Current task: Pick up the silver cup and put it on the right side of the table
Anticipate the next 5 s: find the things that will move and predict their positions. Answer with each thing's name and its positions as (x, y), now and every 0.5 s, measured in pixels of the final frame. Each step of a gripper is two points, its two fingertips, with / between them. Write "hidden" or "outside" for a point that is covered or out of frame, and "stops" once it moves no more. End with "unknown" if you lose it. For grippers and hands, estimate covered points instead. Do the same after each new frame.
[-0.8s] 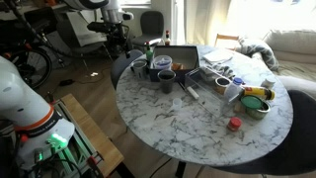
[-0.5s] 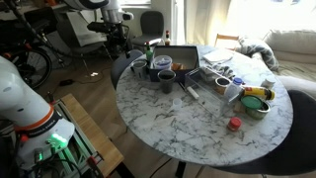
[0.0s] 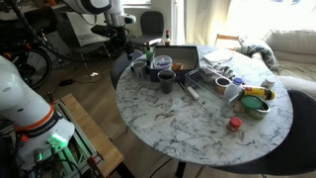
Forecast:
silver cup: (140, 70) (140, 70) (140, 70) (140, 70) (139, 67) (141, 52) (152, 34) (170, 32) (184, 48) (188, 83) (195, 105)
gripper: (130, 60)/(120, 56) (138, 67)/(132, 61) (142, 71)/(136, 64) (143, 72)/(140, 68) (142, 67)/(142, 67) (143, 48)/(142, 48) (153, 31)/(153, 31) (172, 29)/(172, 28) (184, 45)/(184, 44) (181, 88)/(181, 87) (188, 110)/(188, 109)

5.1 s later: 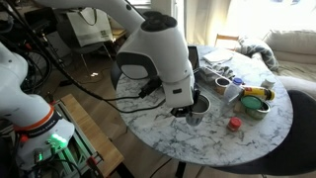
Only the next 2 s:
gripper: (189, 114)/(190, 114) (196, 121)/(197, 120) (194, 107)/(199, 98) (182, 91)/(184, 76) (173, 78)/(169, 65)

